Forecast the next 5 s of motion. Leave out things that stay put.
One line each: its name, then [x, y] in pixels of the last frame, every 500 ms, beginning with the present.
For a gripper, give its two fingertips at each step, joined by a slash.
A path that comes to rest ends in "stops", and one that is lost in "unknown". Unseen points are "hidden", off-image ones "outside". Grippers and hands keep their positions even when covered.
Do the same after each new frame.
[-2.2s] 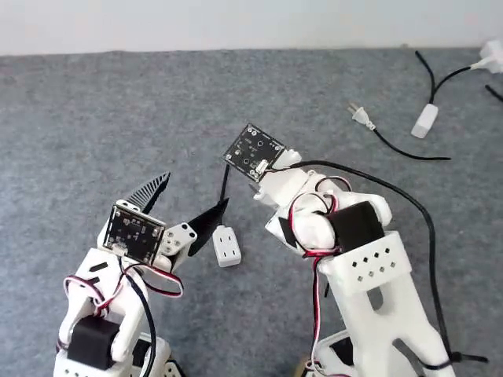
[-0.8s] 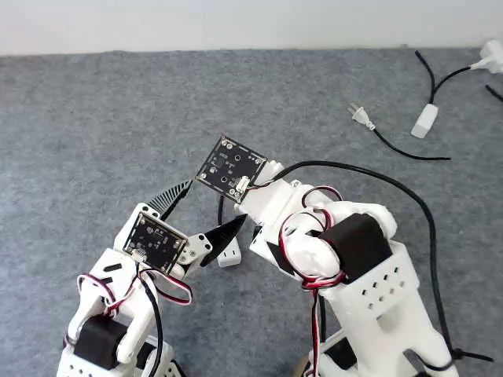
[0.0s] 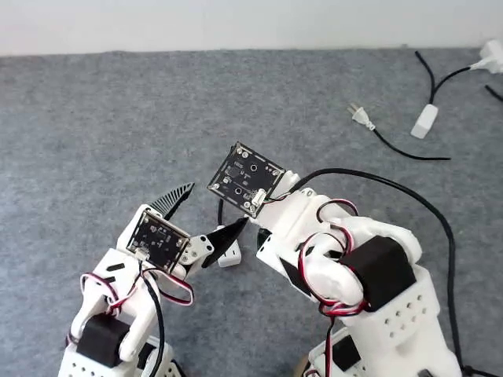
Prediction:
white plug with black cord: hidden hidden hidden [265, 214] [253, 214] [228, 222] [229, 235] [235, 241] [237, 245] [232, 241] [227, 235]
left gripper: [194, 183]/[249, 217] [198, 183]/[251, 218] [196, 186]/[248, 219] [182, 186]/[236, 214] [96, 181]/[160, 187] [13, 180]/[82, 166] [5, 183]/[74, 168] [9, 185]/[76, 172] [12, 186]/[78, 174] [13, 187]/[79, 175] [15, 189]/[80, 176]
right gripper: [255, 215]/[264, 203] [255, 215]/[264, 203] [259, 219]/[268, 206] [266, 220]/[274, 208] [253, 221]/[258, 208] [229, 228]/[229, 214] [232, 240]/[228, 227] [237, 245]/[233, 232] [240, 248]/[235, 236] [235, 246]/[230, 233] [230, 239]/[225, 227]

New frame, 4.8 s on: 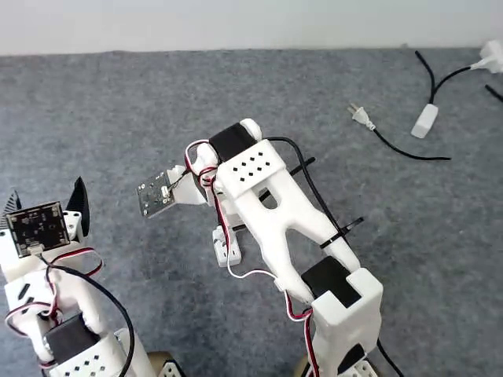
white plug with black cord: [227, 236] [218, 219] [201, 198] [193, 200] hidden hidden hidden hidden [220, 243] [229, 247] [234, 238]
left gripper: [15, 189]/[80, 176] [38, 182]/[104, 177] [89, 171]/[155, 184] [120, 172]/[185, 193] [129, 175]/[193, 197] [126, 178]/[190, 198] [100, 179]/[164, 191] [53, 181]/[117, 178] [20, 183]/[84, 170] [6, 185]/[72, 170] [6, 185]/[72, 170]
right gripper: [230, 240]/[226, 228] [221, 225]/[217, 211] [202, 204]/[201, 190] [194, 203]/[193, 189] [190, 200]/[189, 186] [186, 206]/[185, 191] [190, 217]/[188, 202] [206, 232]/[203, 218] [222, 248]/[218, 235] [232, 251]/[226, 239] [237, 242]/[231, 230]

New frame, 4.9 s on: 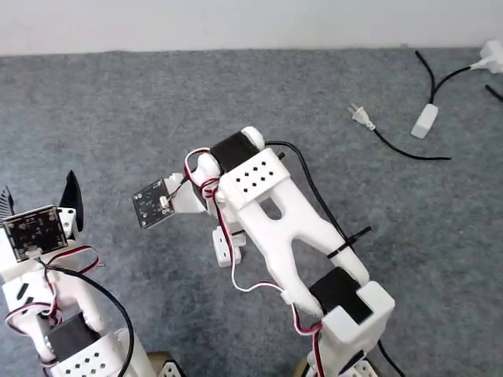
white power socket with black cord: [226, 245] [226, 245] [226, 248] [228, 247] [231, 246] [235, 245] [241, 244] stops
white plug with black cord: [236, 239] [228, 233] [228, 240] [234, 241] [240, 242] [247, 242] [260, 239] stops
left gripper: [6, 185]/[72, 170] [6, 185]/[72, 170] [6, 185]/[72, 170] [8, 182]/[73, 167] [10, 179]/[75, 164] [27, 180]/[92, 168] [107, 194]/[169, 199] [135, 222]/[190, 235] [155, 247]/[198, 269] [163, 257]/[200, 281] [162, 257]/[200, 281]
right gripper: [238, 243]/[233, 231] [231, 238]/[226, 225] [231, 244]/[226, 232] [216, 223]/[217, 198] [201, 201]/[209, 164] [202, 186]/[220, 140] [271, 196]/[307, 152] [297, 234]/[344, 198] [302, 261]/[345, 234] [303, 270]/[343, 250] [303, 271]/[343, 252]

